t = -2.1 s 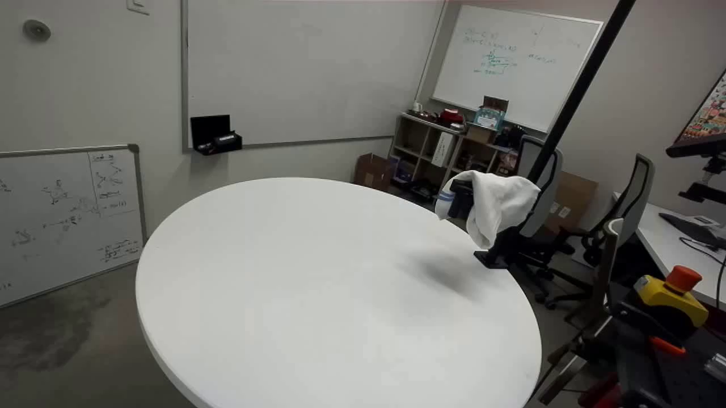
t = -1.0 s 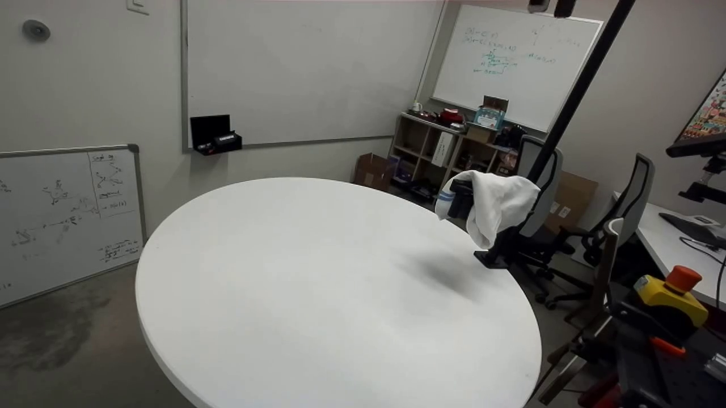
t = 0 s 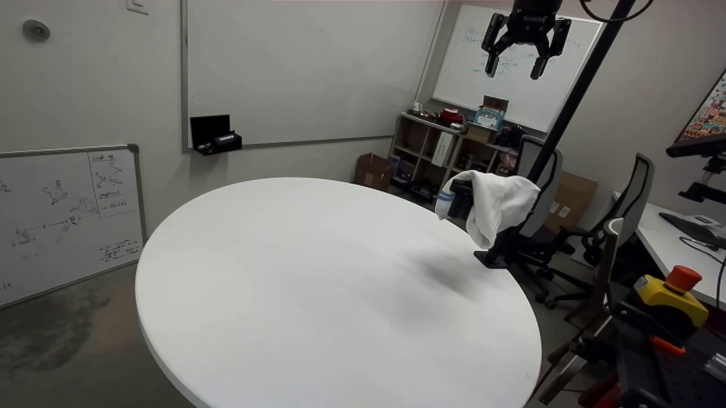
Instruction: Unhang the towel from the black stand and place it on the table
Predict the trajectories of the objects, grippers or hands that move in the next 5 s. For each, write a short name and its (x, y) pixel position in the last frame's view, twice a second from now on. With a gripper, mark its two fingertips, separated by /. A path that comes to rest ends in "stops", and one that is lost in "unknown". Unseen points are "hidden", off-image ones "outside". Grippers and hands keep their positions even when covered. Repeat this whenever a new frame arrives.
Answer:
gripper: (532, 79)/(492, 77) (544, 104)/(503, 105) (542, 112)/(500, 112) (539, 123)/(497, 122) (532, 143)/(493, 139) (516, 159)/(481, 152) (509, 167)/(475, 160) (507, 172)/(473, 165) (506, 173)/(471, 167) (505, 175)/(470, 170) (499, 179)/(474, 176)

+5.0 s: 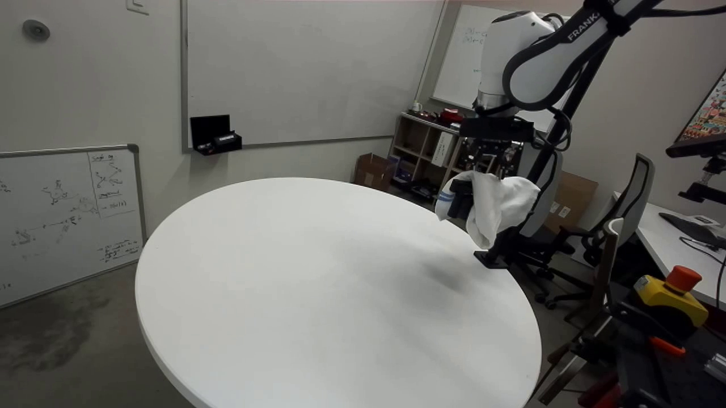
white towel with blue stripes: (491, 203) (489, 202) (488, 199) (484, 171) (481, 150) (476, 142) (473, 143) (478, 187) (482, 224) (480, 239) (464, 264)
gripper: (499, 179)/(474, 176) (488, 180)/(484, 179) (487, 175)/(485, 175) (490, 142)/(488, 142) (486, 121)/(484, 120) (487, 108)/(485, 107) (496, 108)/(494, 107) (493, 156)/(490, 156) (485, 178)/(483, 178) (480, 192)/(479, 193) (476, 195)/(474, 198)

